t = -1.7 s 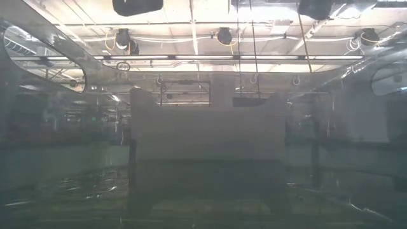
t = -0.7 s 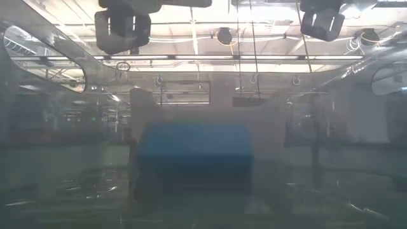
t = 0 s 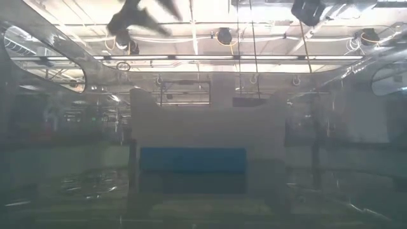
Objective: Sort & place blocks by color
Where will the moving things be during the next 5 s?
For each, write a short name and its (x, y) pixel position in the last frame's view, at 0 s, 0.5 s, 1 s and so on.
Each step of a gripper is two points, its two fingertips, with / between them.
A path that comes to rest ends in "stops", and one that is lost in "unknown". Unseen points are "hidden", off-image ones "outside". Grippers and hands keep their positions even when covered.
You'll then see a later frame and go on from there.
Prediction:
robot's left gripper: (168, 37)/(180, 24) (116, 83)/(129, 82) (99, 103)/(111, 106) (91, 125)/(104, 128) (89, 141)/(103, 143) (95, 140)/(108, 141) (99, 140)/(111, 141) (110, 135)/(120, 134) (107, 120)/(114, 120) (109, 123)/(117, 122) (101, 125)/(112, 126)
robot's right gripper: outside outside outside/(266, 15) (259, 16)/(260, 31) (258, 20)/(260, 35) stops

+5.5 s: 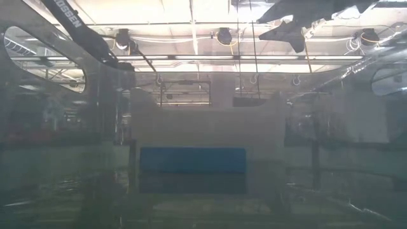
green block: hidden hidden hidden hidden (139, 39) hidden hidden (206, 41) (206, 75) hidden hidden
robot's left gripper: (101, 139)/(109, 140) (101, 142)/(110, 144) (100, 141)/(105, 142) (116, 106)/(121, 105) (140, 40)/(143, 34) outside outside (205, 31)/(210, 14) (203, 85)/(212, 70) (199, 93)/(212, 71) (213, 66)/(224, 37)

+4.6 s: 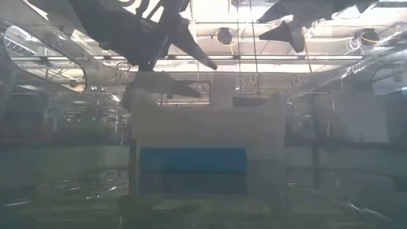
robot's left gripper: (199, 92)/(214, 67) (215, 63)/(225, 36) (214, 52)/(220, 36) (199, 49)/(204, 41) (192, 60)/(196, 55) (188, 66)/(192, 60) (187, 66)/(192, 61) (187, 66)/(192, 61) stops
robot's right gripper: (257, 22)/(260, 36) (257, 22)/(260, 36) (254, 14)/(256, 29) outside/(255, 12) outside/(253, 11) (258, 72)/(268, 80) (273, 124)/(287, 130) (265, 133)/(280, 138) (263, 143)/(278, 148) (268, 148)/(276, 150) (275, 123)/(283, 126)

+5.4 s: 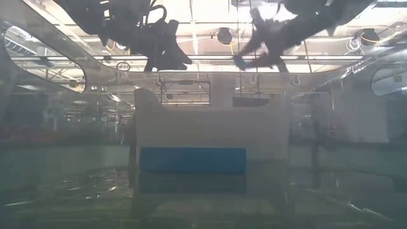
short blue cylinder: (240, 62) (234, 41) (228, 27) (219, 21) (204, 15) (193, 11) (193, 13) hidden hidden hidden hidden
robot's left gripper: (187, 68)/(191, 63) (197, 41)/(200, 34) (198, 30)/(206, 15) (193, 11)/(204, 7) (196, 16)/(206, 11) (196, 16)/(205, 14) (198, 20)/(204, 18) (198, 17)/(204, 15) (201, 7)/(206, 0) (202, 6)/outside (207, 3)/outside
robot's right gripper: (237, 58)/(241, 65) (229, 35)/(232, 43) (228, 17)/(230, 26) (221, 14)/(221, 24) outside/(193, 8) (190, 1)/(190, 13) (190, 7)/(190, 20) (200, 6)/(197, 30) outside/(217, 20) outside/(247, 10) outside

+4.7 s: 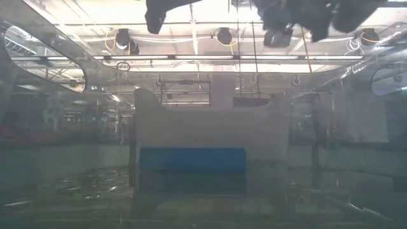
short blue cylinder: hidden hidden hidden (113, 139) (130, 143) (152, 148) (155, 150) stops
robot's left gripper: outside outside outside outside outside outside outside outside outside (214, 4)/outside (213, 17)/(224, 4)
robot's right gripper: outside outside/(276, 14) (334, 76)/(353, 97) (352, 92)/(374, 109) (328, 97)/(345, 106) (329, 123)/(345, 129) (319, 125)/(333, 131) (286, 68)/(293, 82) (285, 68)/(295, 76) (311, 107)/(327, 111) (310, 127)/(327, 130)

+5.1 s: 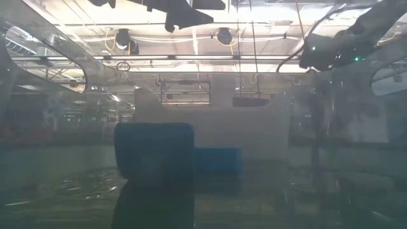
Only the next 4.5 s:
small blue block: hidden hidden hidden hidden hidden hidden (256, 49) (252, 26) (251, 18) (249, 15)
robot's left gripper: (212, 20)/(223, 7) (212, 24)/(223, 12) (212, 24)/(223, 12) (212, 24)/(223, 12) (212, 23)/(223, 12) (212, 24)/(223, 11) (212, 19)/(223, 4) (213, 6)/outside (216, 16)/(227, 4) (221, 7)/(231, 1)
robot's right gripper: (312, 130)/(328, 132) (319, 141)/(336, 141) (321, 145)/(338, 144) (319, 142)/(335, 142) (323, 142)/(329, 142) (286, 115)/(290, 118) (252, 46)/(253, 51) (250, 20)/(249, 26) (250, 14)/(249, 20) (247, 9)/(246, 15)

